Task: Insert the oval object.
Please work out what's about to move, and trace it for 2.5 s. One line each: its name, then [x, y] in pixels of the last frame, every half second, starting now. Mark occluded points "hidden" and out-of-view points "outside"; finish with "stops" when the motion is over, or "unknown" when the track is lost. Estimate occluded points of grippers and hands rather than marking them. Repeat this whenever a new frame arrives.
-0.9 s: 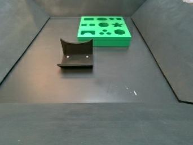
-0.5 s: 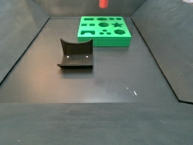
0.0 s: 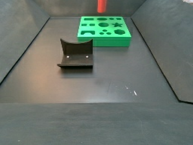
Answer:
red oval peg: [102, 6] [102, 7] [103, 8] [103, 9] [101, 10] [100, 10]

